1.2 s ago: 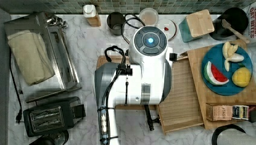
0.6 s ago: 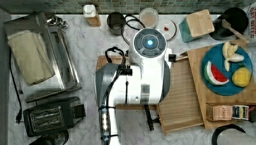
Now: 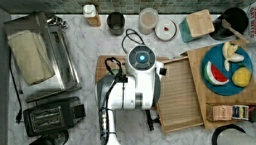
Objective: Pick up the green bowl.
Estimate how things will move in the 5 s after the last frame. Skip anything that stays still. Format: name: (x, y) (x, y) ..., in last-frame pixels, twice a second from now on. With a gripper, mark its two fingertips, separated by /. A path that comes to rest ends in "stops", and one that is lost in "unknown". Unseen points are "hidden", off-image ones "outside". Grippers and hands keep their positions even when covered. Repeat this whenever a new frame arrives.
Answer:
gripper: (135, 75)/(133, 72) (131, 88)/(124, 78) (129, 96)/(119, 82) (123, 94)/(115, 79) (122, 92)/(114, 78) (124, 90)/(116, 76) (124, 92)/(116, 79) (124, 90)/(117, 79) (122, 86)/(120, 82) (123, 87)/(121, 84) (124, 95)/(123, 92)

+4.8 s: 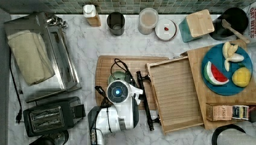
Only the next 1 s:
green bowl: (118, 81) (121, 77) (124, 72)
gripper: (124, 92)/(123, 89) (125, 94)/(123, 91) (131, 88)/(130, 84)

